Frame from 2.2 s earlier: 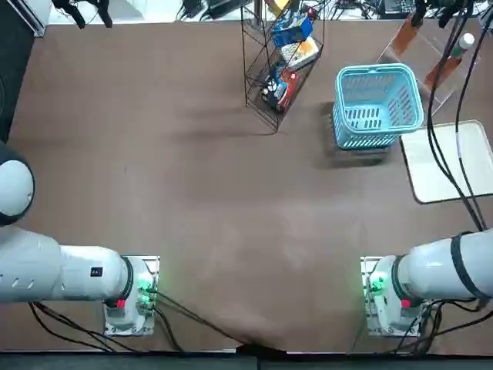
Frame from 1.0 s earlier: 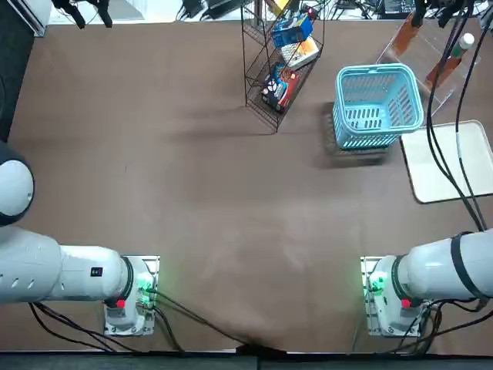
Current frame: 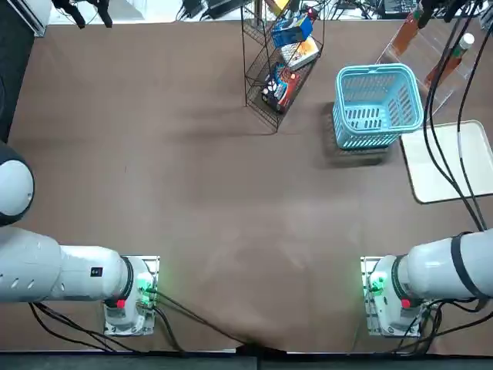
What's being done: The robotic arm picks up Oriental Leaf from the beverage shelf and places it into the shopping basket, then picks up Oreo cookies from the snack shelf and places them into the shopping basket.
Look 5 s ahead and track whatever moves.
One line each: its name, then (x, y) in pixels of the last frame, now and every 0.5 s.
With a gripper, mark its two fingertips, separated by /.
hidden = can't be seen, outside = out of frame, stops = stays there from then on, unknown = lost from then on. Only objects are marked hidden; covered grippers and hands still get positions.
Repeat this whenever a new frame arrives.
right gripper: (421, 27)/(447, 21) (439, 30)/(461, 20) (461, 30)/(478, 17) (476, 31)/(488, 19) (473, 33)/(485, 22) (468, 35)/(482, 25) (460, 41)/(476, 31) (453, 51)/(469, 40) (447, 57)/(463, 46) (447, 59)/(462, 48) (447, 59)/(460, 50)

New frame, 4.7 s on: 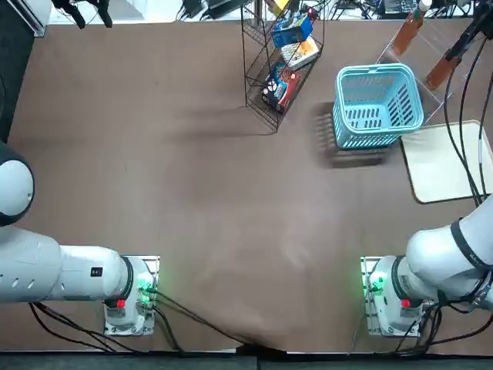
amber tea bottle with white cap: (448, 65) (448, 65) (448, 65) (452, 57) (458, 49) (456, 45) (429, 49) (407, 59) (396, 73) (387, 93) (380, 107)
right gripper: (447, 59)/(461, 49) (448, 59)/(460, 51) (449, 58)/(458, 54) (455, 49)/(464, 45) (462, 39)/(472, 36) (462, 30)/(473, 29) (432, 34)/(446, 31) (406, 45)/(422, 41) (394, 60)/(410, 57) (385, 81)/(401, 79) (379, 96)/(394, 95)

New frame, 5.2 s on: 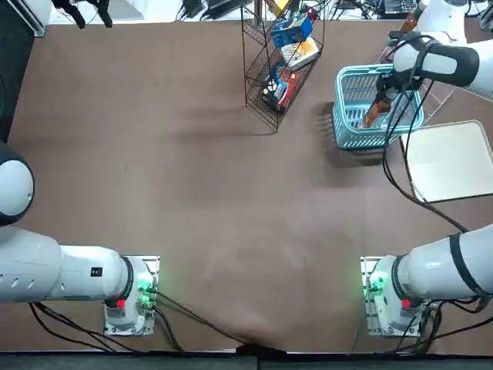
right gripper: (377, 100)/(393, 99) (379, 91)/(398, 89) (383, 77)/(406, 75) (400, 45)/(424, 44) (408, 32)/(434, 29) (398, 33)/(421, 26) (385, 31)/(402, 22) (374, 27)/(386, 15) (364, 28)/(373, 12) (349, 36)/(358, 18) (338, 43)/(346, 24)

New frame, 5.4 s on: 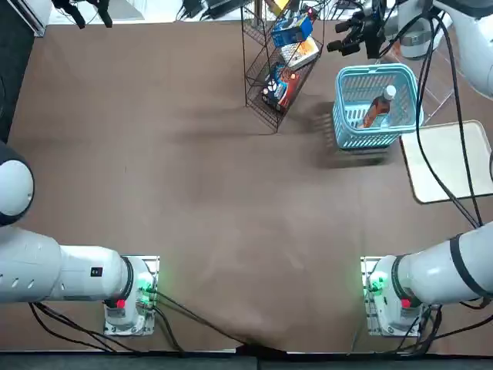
right gripper: (328, 48)/(336, 29) (320, 45)/(327, 25) (312, 39)/(320, 21) (307, 38)/(315, 19) (302, 36)/(310, 17) (298, 35)/(307, 15) (295, 37)/(303, 17) (295, 36)/(301, 20) (295, 35)/(301, 21) (295, 32)/(300, 19) (296, 25)/(302, 13)

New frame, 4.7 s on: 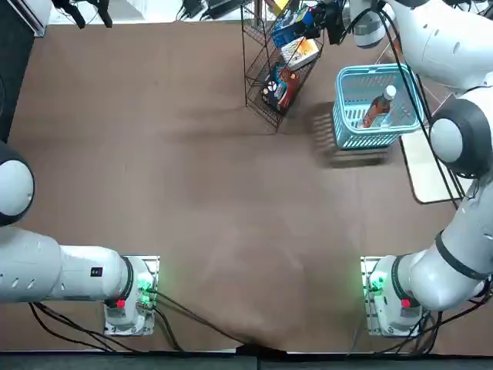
blue Oreo cookie box: (293, 26) (294, 19) (295, 12) (305, 12) (318, 12) (352, 22) (381, 31) (402, 37) (406, 39) (393, 45) (379, 58)
right gripper: (295, 31)/(300, 18) (297, 22)/(302, 10) (299, 14)/(304, 2) (311, 13)/(315, 2) (326, 13)/(330, 1) (361, 22)/(364, 9) (390, 29)/(392, 16) (410, 32)/(410, 19) (415, 22)/(412, 15) (388, 31)/(404, 23) (375, 40)/(389, 35)

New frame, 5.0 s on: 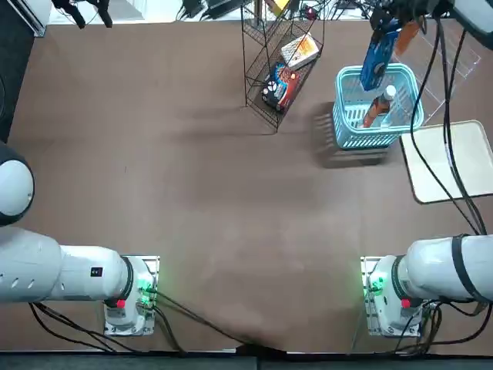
blue Oreo cookie box: (379, 58) (369, 70) (361, 87) (356, 103) (355, 109) stops
right gripper: (375, 40)/(389, 35) (365, 55)/(380, 50) (357, 75)/(371, 70) (351, 91)/(366, 88) (348, 98)/(365, 95) (347, 95)/(367, 93) (347, 90)/(369, 89) (353, 71)/(374, 69) (365, 54)/(388, 52) (383, 39)/(408, 39) (408, 29)/(434, 28)

